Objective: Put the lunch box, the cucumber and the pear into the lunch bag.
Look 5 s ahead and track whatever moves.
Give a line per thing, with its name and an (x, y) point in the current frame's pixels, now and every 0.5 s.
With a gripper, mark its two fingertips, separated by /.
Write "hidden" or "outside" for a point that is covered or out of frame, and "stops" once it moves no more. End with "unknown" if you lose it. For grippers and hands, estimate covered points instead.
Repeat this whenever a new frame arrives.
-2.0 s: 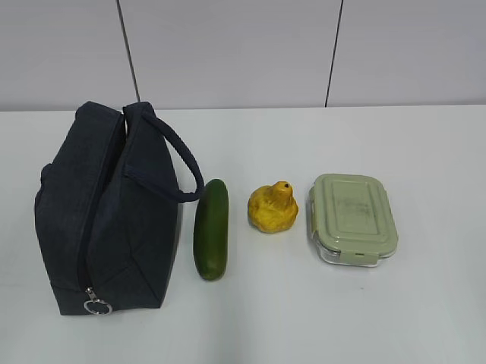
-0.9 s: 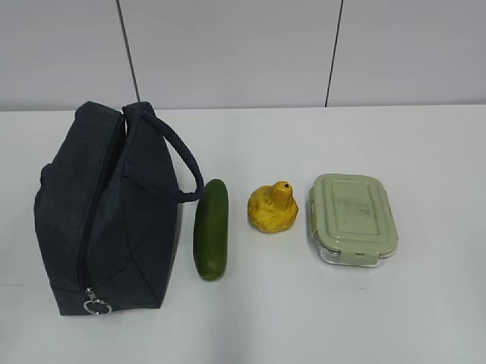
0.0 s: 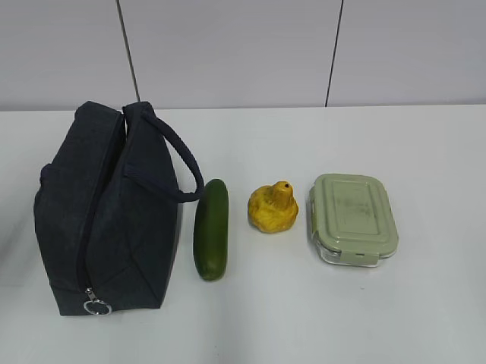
robot's left gripper: outside outside (19, 118)/(37, 118) (44, 102)/(60, 101) (79, 131)/(93, 130) (76, 124)/(88, 122) (73, 124)/(86, 121) (73, 123)/(86, 121) stops
robot's right gripper: outside outside outside (462, 159)/(483, 157) (407, 190)/(426, 192) (398, 188)/(412, 194) (385, 195)/(399, 201) (387, 200)/(411, 213) (374, 198)/(395, 212) (374, 201)/(395, 212) (371, 210)/(390, 220)

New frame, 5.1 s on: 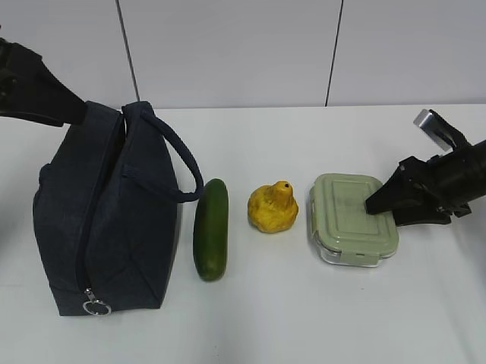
dark blue lunch bag: (109, 210) (109, 210) (109, 210) (109, 210) (109, 210) (109, 210) (112, 209) (109, 204) (103, 198) (98, 192) (97, 191)
green-lidded lunch box: (353, 219) (353, 219) (345, 220) (345, 221) (345, 221) (344, 214) (341, 188) (292, 158) (223, 127) (154, 96) (158, 123)
robot's left gripper: (73, 120)/(86, 117) (73, 120)/(86, 117) (73, 119)/(86, 117) (73, 119)/(86, 117) (67, 123)/(85, 119) (43, 150)/(67, 148) (69, 194)/(74, 193) (50, 169)/(51, 169) (47, 155)/(48, 155) (47, 151)/(49, 151) (48, 149)/(50, 148)
robot's right gripper: (369, 209)/(389, 219) (368, 207)/(387, 217) (363, 218)/(378, 229) (363, 218)/(375, 227) (363, 216)/(374, 224) (363, 215)/(374, 224) (359, 203)/(369, 212) (345, 123)/(354, 134) (247, 80)/(257, 93) (183, 84)/(196, 99) (172, 127)/(189, 138)

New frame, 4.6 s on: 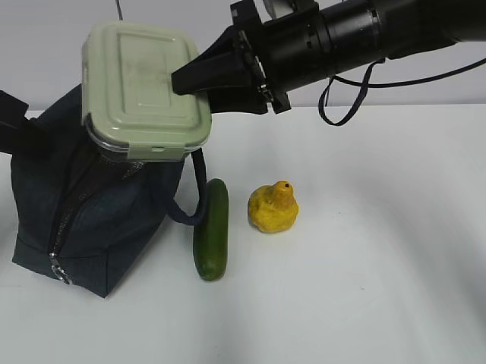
dark blue lunch bag: (97, 191) (96, 191) (97, 191) (110, 188) (106, 196) (103, 203) (107, 203) (102, 201) stops
green-lidded lunch box: (146, 92) (160, 127) (171, 159) (147, 151) (137, 178) (129, 202) (130, 213) (123, 220) (118, 220) stops
robot's left gripper: (48, 151)/(49, 151) (49, 147)/(50, 147) (74, 148)/(75, 148) (91, 146)/(92, 146) (94, 155)/(95, 155) (95, 157)/(96, 157) (98, 161)/(99, 161) (79, 155)/(80, 155) (73, 155)/(74, 154) (67, 155)/(68, 154) (68, 154)/(69, 154)
robot's right gripper: (176, 87)/(190, 102) (179, 135)/(197, 145) (189, 149)/(207, 159) (158, 143)/(178, 153) (125, 179)/(146, 187) (129, 199)/(150, 204) (112, 185)/(142, 192) (134, 170)/(163, 170) (233, 159)/(258, 151) (272, 184)/(296, 172) (269, 204)/(292, 193)

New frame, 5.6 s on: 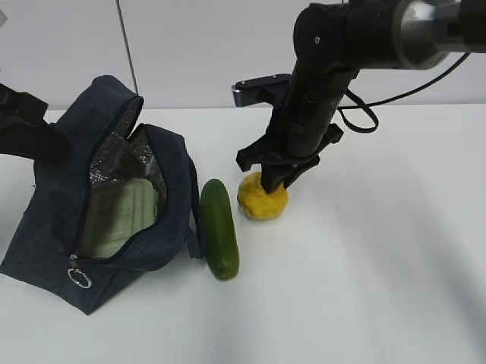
green-lidded lunch box: (118, 220) (118, 220) (118, 220) (118, 220) (118, 220) (118, 221) (118, 221) (118, 221) (115, 222) (110, 222) (108, 222)
yellow pear: (263, 195) (237, 148) (200, 125) (161, 150) (136, 187) (118, 200) (103, 190) (101, 189) (99, 184) (97, 179) (98, 180)
robot's left gripper: (68, 155)/(69, 155) (68, 155)/(69, 155) (67, 156)/(69, 155) (67, 156)/(69, 156) (68, 156)/(69, 156) (69, 155)/(70, 155) (69, 155)/(70, 155) (69, 155)/(70, 155) (61, 159)/(62, 159) (52, 161)/(53, 161) (52, 160)/(53, 161)
robot's right gripper: (267, 190)/(278, 185) (241, 148)/(253, 146) (211, 107)/(224, 106) (165, 132)/(178, 130) (147, 187)/(160, 182) (115, 182)/(143, 169) (162, 147)/(194, 130) (219, 193)/(243, 177) (206, 229)/(231, 215) (204, 245)/(229, 231) (202, 248)/(229, 235)

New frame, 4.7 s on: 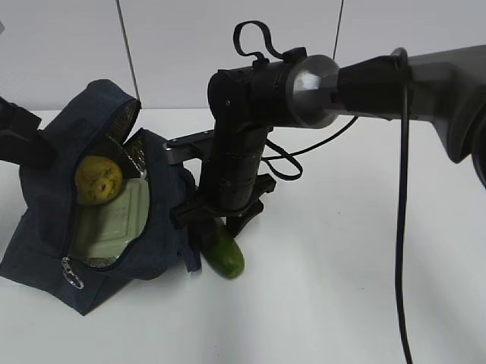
green cucumber: (216, 231) (215, 230) (208, 194) (201, 159) (194, 123) (155, 138) (145, 151) (149, 161) (127, 178) (110, 183) (113, 204)
robot's left gripper: (52, 161)/(53, 161) (52, 160)/(53, 161) (52, 160)/(53, 160) (52, 159)/(53, 159) (52, 158)/(53, 158) (54, 156)/(55, 156) (54, 155)/(55, 155) (54, 154)/(56, 154) (55, 154)/(56, 154) (59, 151)/(60, 151) (60, 152)/(61, 152)
robot's right gripper: (202, 249)/(229, 235) (203, 253)/(230, 239) (221, 240)/(241, 228) (229, 171)/(249, 160) (187, 136)/(211, 129) (147, 143)/(174, 141) (137, 158)/(164, 154) (139, 169)/(166, 164) (116, 175)/(144, 172) (87, 172)/(115, 168) (93, 184)/(128, 172)

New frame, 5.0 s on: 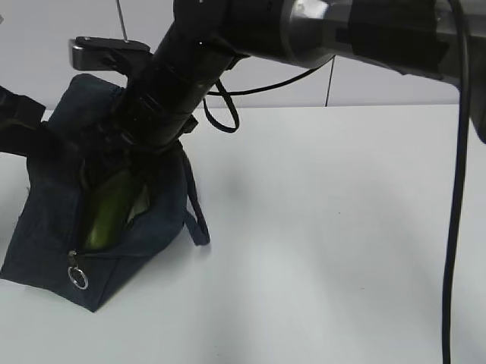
dark blue lunch bag: (95, 195) (95, 195) (96, 195) (97, 195) (124, 188) (162, 179) (185, 175) (200, 171) (198, 171) (200, 172) (206, 177)
green-lidded lunch box: (109, 215) (109, 215) (110, 215) (111, 215) (131, 212) (164, 207) (186, 203) (202, 198) (200, 198) hidden hidden
yellow pear: (93, 175) (93, 174) (93, 174) (93, 174) (115, 174) (148, 172) (170, 167) (184, 163) (183, 164) (187, 161) (196, 166)
green cucumber: (112, 205) (115, 201) (114, 202) (114, 202) (137, 197) (170, 188) (187, 181) (202, 177) (202, 179) (203, 179) (211, 180)
robot's left gripper: (60, 152)/(61, 152) (60, 152)/(61, 152) (60, 152)/(61, 152) (60, 152)/(61, 152) (72, 158)/(73, 158) (111, 146)/(113, 146) (144, 159)/(145, 159) (150, 156)/(151, 156) (150, 159)/(151, 159) (155, 142)/(156, 142) (157, 151)/(158, 151)
robot's right gripper: (88, 182)/(124, 171) (134, 157)/(169, 141) (166, 173)/(195, 158) (170, 196)/(175, 194) (191, 167)/(191, 167) (236, 132)/(236, 132) (250, 125)/(251, 125) (260, 117)/(260, 117) (259, 117)/(259, 117) (261, 147)/(262, 147) (261, 139)/(261, 139)

